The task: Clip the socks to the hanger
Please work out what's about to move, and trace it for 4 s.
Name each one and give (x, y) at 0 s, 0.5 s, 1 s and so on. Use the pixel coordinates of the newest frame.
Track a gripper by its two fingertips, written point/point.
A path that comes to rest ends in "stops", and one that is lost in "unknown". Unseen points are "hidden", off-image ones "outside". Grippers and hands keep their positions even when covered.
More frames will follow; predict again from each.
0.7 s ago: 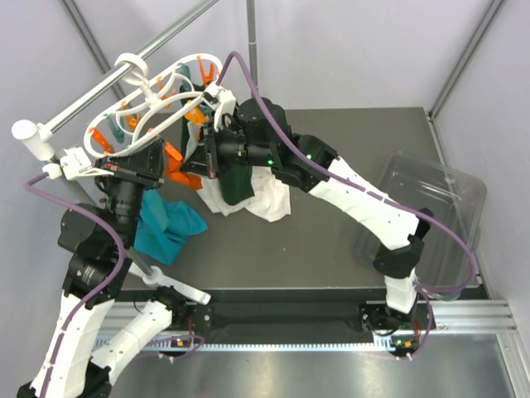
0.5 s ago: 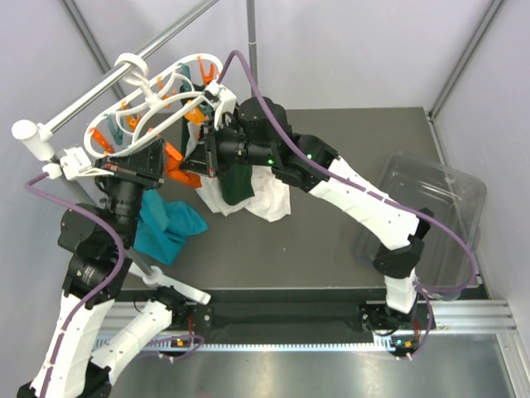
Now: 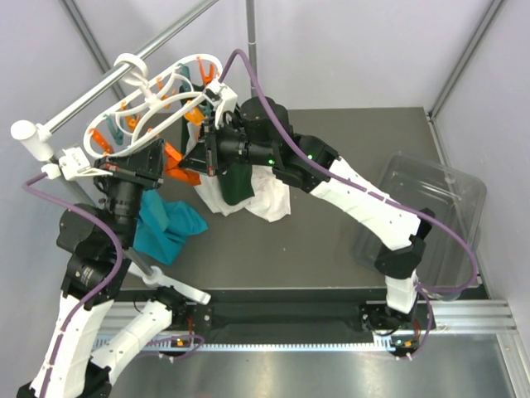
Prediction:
orange sock: (181, 170) (180, 171) (178, 176) (177, 183) (164, 178) (146, 165) (136, 162) (139, 179) (139, 181)
white round clip hanger: (153, 106) (143, 107) (136, 113) (133, 118) (130, 121) (127, 122) stops
robot's left gripper: (160, 140)/(161, 139) (166, 153)/(176, 149) (153, 160)/(171, 154) (158, 166)/(171, 160) (148, 180)/(154, 178) (183, 191)/(187, 190) (220, 205)/(226, 202) (252, 241)/(260, 244) (245, 239)/(250, 243)
robot's right gripper: (179, 164)/(179, 164) (175, 161)/(175, 161) (165, 169)/(187, 156) (203, 170)/(230, 153) (257, 178)/(287, 162) (284, 215)/(313, 202) (294, 242)/(317, 231) (291, 241)/(309, 228) (314, 222)/(327, 212)

